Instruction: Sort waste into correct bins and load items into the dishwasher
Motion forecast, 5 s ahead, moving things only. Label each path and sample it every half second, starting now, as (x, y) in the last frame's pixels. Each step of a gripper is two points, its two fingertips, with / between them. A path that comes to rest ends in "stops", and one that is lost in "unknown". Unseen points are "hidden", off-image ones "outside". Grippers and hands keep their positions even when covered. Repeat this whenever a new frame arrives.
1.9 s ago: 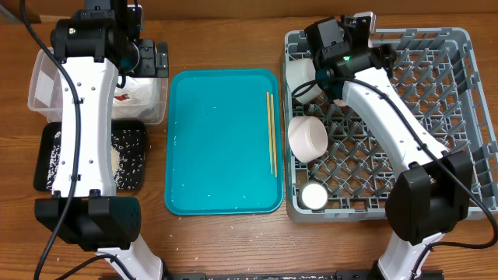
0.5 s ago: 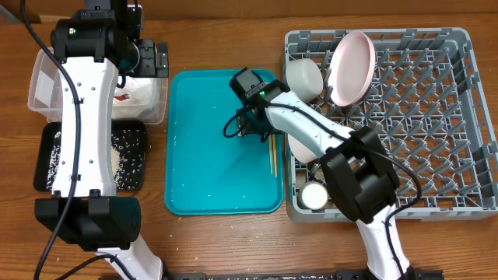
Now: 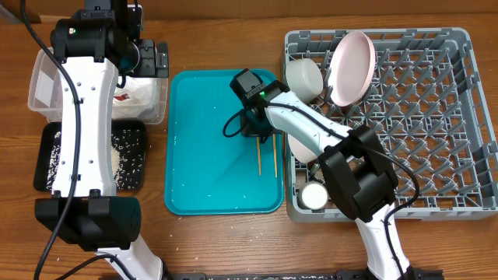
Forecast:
wooden chopstick: (258, 134) (253, 123) (300, 132) (348, 141) (340, 150) (335, 152) stops
wooden chopstick: (274, 136) (274, 136) (274, 136) (274, 136) (274, 136) (274, 136) (274, 136) (265, 136) (255, 135) (247, 128) (306, 121)
robot's right gripper: (259, 131)/(260, 131) (255, 114)/(255, 114) (304, 112)/(304, 112) (354, 130)/(354, 130) (339, 128)/(354, 128) (247, 127)/(265, 122) (260, 140)/(276, 135) (254, 142)/(277, 134) (249, 147)/(262, 143) (251, 135)/(251, 135) (299, 90)/(300, 90)

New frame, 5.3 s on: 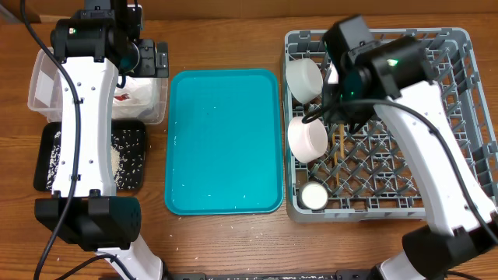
wooden chopstick: (341, 117) (340, 143) (338, 149) stops
robot's left gripper: (120, 68)/(164, 66) (120, 68)/(163, 66) (120, 68)/(164, 66) (119, 68)/(163, 66) (119, 68)/(163, 66) (119, 68)/(163, 66) (119, 68)/(163, 66) (121, 16)/(170, 26) (128, 100)/(176, 112) (141, 156)/(184, 165) (143, 161)/(186, 169)
robot's right gripper: (345, 119)/(346, 119) (340, 145)/(367, 144) (326, 123)/(374, 125) (372, 91)/(423, 90) (369, 140)/(412, 134) (356, 161)/(395, 155) stops

